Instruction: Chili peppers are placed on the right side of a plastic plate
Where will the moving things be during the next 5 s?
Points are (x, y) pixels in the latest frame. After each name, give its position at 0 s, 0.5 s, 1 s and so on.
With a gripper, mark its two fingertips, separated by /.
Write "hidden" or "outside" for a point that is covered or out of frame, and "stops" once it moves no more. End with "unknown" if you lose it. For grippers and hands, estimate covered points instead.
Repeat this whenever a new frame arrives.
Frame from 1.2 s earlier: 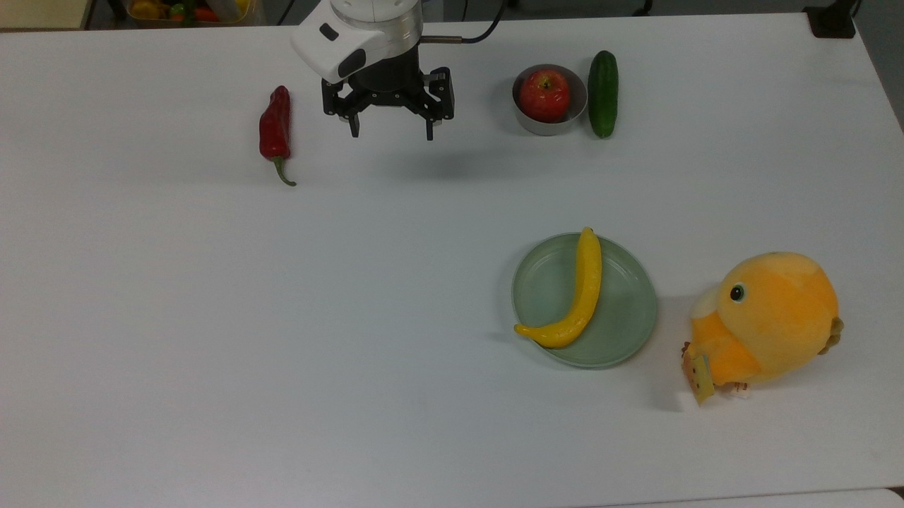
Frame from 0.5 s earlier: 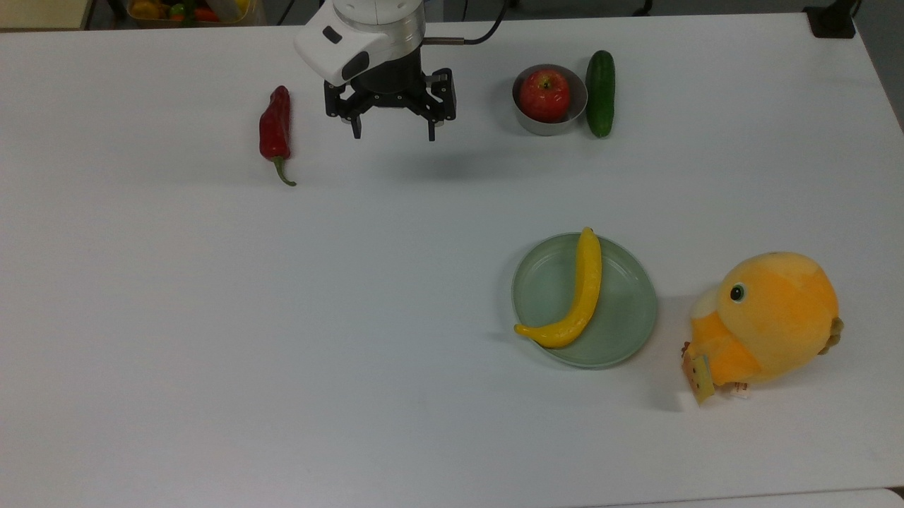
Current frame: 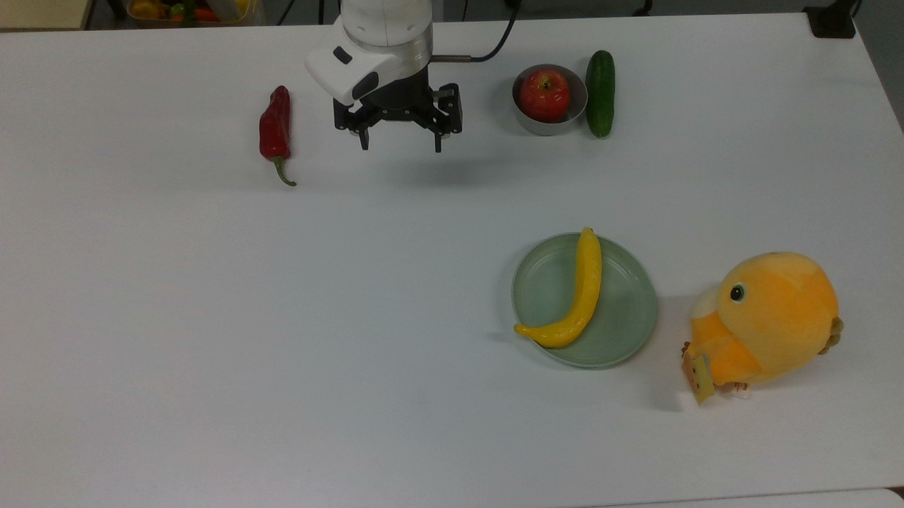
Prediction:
red chili pepper: (275, 131) (275, 131) (275, 131) (275, 131) (275, 131) (275, 131) (275, 131) (275, 134) (277, 156) (329, 184) (400, 221)
gripper: (368, 143)/(435, 145) (402, 153)/(468, 167) (471, 186)/(533, 210) (429, 162)/(497, 175) (311, 107)/(376, 114) (252, 114)/(312, 120) (251, 124)/(306, 130) (261, 131)/(288, 134) (259, 149)/(286, 151) (312, 181)/(340, 184) (395, 218)/(423, 223)

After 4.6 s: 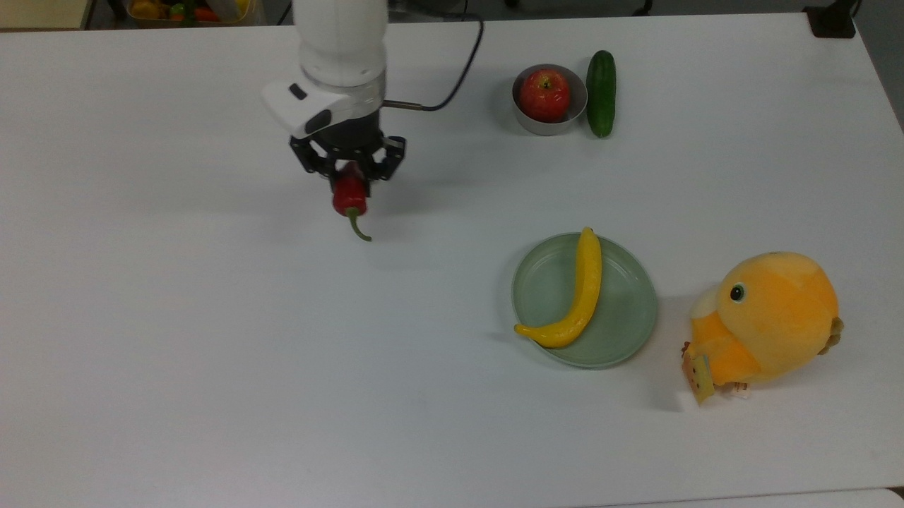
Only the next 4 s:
red chili pepper: (350, 192) (420, 233) (447, 281) (477, 307) (483, 315) stops
gripper: (338, 189)/(367, 192) (408, 229)/(437, 235) (436, 278)/(464, 284) (465, 297)/(495, 301) (457, 289)/(522, 296) (416, 228)/(482, 235) (394, 122)/(460, 128) (374, 92)/(441, 105) (381, 105)/(446, 116)

